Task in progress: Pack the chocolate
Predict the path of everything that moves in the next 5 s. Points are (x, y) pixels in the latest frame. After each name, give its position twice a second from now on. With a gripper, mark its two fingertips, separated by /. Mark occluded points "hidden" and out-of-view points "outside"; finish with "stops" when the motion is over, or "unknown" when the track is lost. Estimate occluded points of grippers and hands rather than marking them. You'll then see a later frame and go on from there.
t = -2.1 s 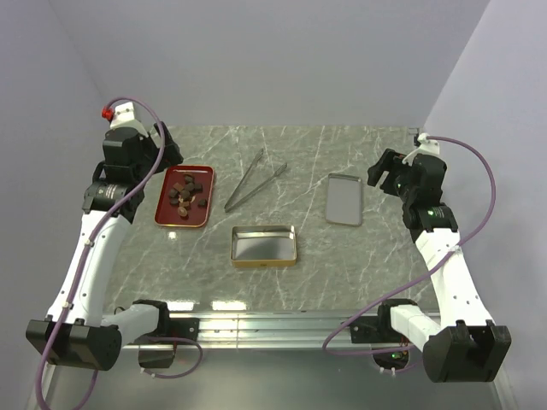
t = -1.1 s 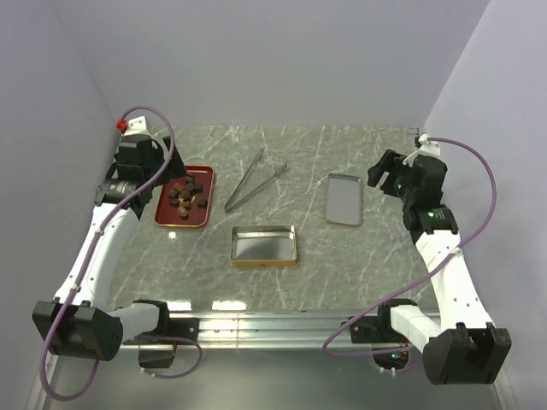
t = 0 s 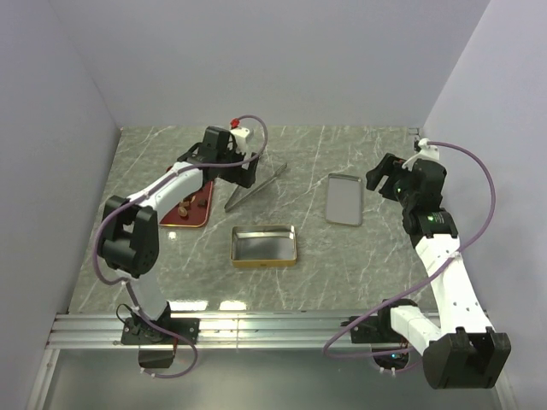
metal tongs: (253, 183) (253, 183) (253, 183) (253, 183) (251, 183) (247, 177) (240, 165) (223, 160) (196, 173) (189, 182) (183, 184)
robot's left gripper: (231, 171)/(254, 181) (232, 183)/(254, 193) (232, 188)/(253, 198) (232, 191)/(253, 201) (236, 192)/(248, 198) (233, 182)/(245, 187) (229, 177)/(241, 181) (214, 162)/(227, 164) (185, 182)/(200, 181) (178, 197)/(193, 195) (173, 197)/(188, 194)
robot's right gripper: (369, 173)/(391, 180) (369, 173)/(392, 181) (369, 174)/(391, 181) (369, 174)/(391, 181) (370, 174)/(392, 182) (370, 175)/(392, 182) (369, 176)/(391, 183) (365, 176)/(386, 183) (360, 175)/(380, 182) stops

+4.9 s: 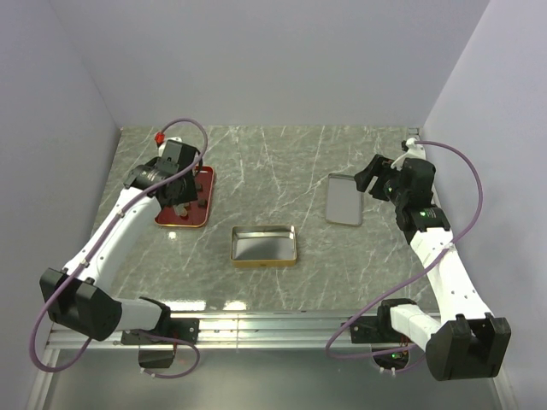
metal tongs: (183, 184) (182, 185) (185, 187) (187, 189) (188, 190) stops

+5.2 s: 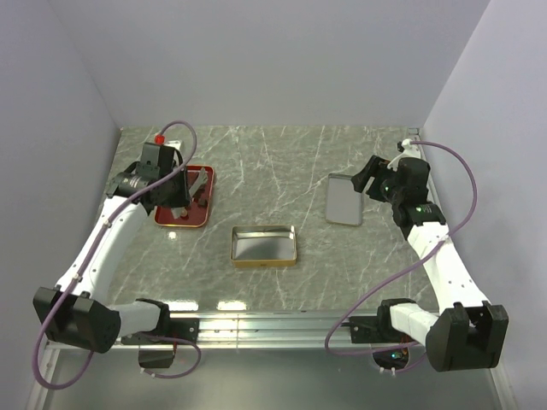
metal tongs: (189, 193) (205, 200) (215, 210) (230, 226) (240, 241) (245, 245) (246, 243) (236, 224) (218, 208) (200, 206) (197, 209)
dark chocolate piece: (203, 175) (223, 182) (237, 192) (256, 208) (268, 226) (273, 240) (275, 249) stops
dark chocolate piece: (203, 185) (222, 191) (235, 201) (253, 218) (265, 237) (268, 248) (267, 254) stops
robot's left gripper: (182, 202)/(190, 201) (195, 208)/(203, 208) (203, 219)/(210, 220) (219, 234)/(226, 236) (229, 249)/(236, 252) (231, 252)/(241, 256) (232, 252)/(242, 256) (225, 233)/(236, 236) (192, 208)/(204, 208) (183, 214)/(194, 214) (189, 221)/(200, 221)

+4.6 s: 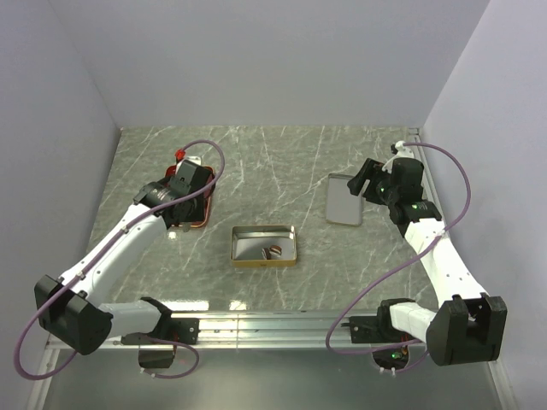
metal tongs: (196, 206) (197, 211) (197, 213) (197, 214) (197, 217) (197, 212) (198, 209) (203, 210) (210, 219) stops
robot's left gripper: (184, 214)/(196, 214) (190, 220)/(201, 221) (189, 220)/(200, 220) (189, 221)/(199, 221) (190, 224)/(199, 224) (190, 219)/(198, 220) (190, 216)/(199, 216) (195, 218)/(205, 218) (198, 227)/(210, 228) (199, 228)/(212, 230) (202, 228)/(211, 229)

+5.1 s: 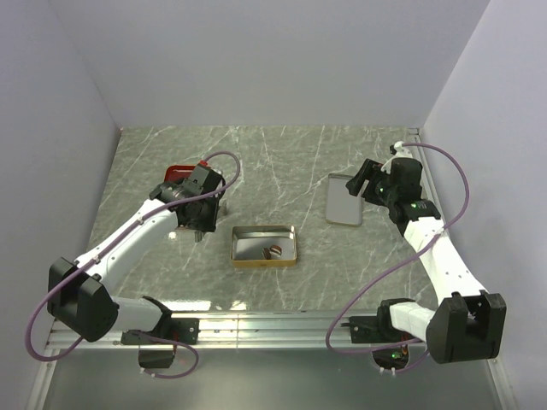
metal tongs: (211, 221) (215, 215) (227, 217) (238, 231) (242, 240) (242, 237) (242, 229) (215, 196) (183, 192) (175, 203) (178, 213)
square dark chocolate piece: (223, 209) (231, 203) (251, 205) (268, 220) (274, 233) (276, 237) stops
robot's left gripper: (202, 228)/(211, 229) (204, 216)/(212, 217) (215, 222)/(222, 224) (226, 237)/(233, 240) (227, 245)/(235, 249) (227, 246)/(236, 250) (228, 233)/(237, 237) (204, 201)/(214, 202) (172, 202)/(183, 199) (167, 217)/(178, 213) (170, 228)/(181, 224)

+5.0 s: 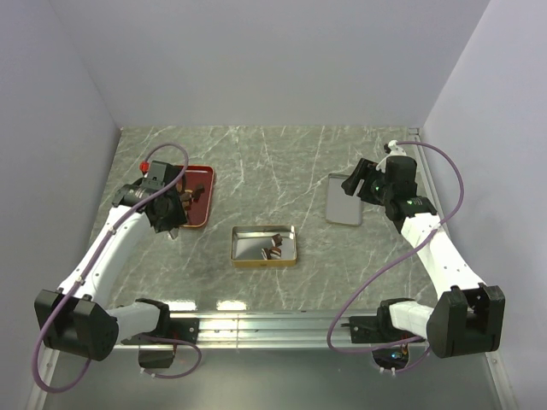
metal tongs: (178, 214) (179, 218) (180, 219) (181, 217) (190, 209) (209, 216) (225, 227) (231, 238) (231, 240) (222, 229) (200, 208)
oval light brown chocolate: hidden hidden (185, 210) (189, 205) (203, 196) (230, 201) (252, 215) (259, 234) (262, 245) stops
robot's left gripper: (170, 228)/(181, 224) (173, 229)/(184, 226) (175, 230)/(183, 227) (178, 225)/(185, 223) (184, 218)/(191, 217) (200, 222)/(207, 222) (215, 233)/(221, 234) (218, 245)/(225, 248) (218, 247)/(227, 250) (215, 239)/(223, 241) (186, 211)/(196, 210)

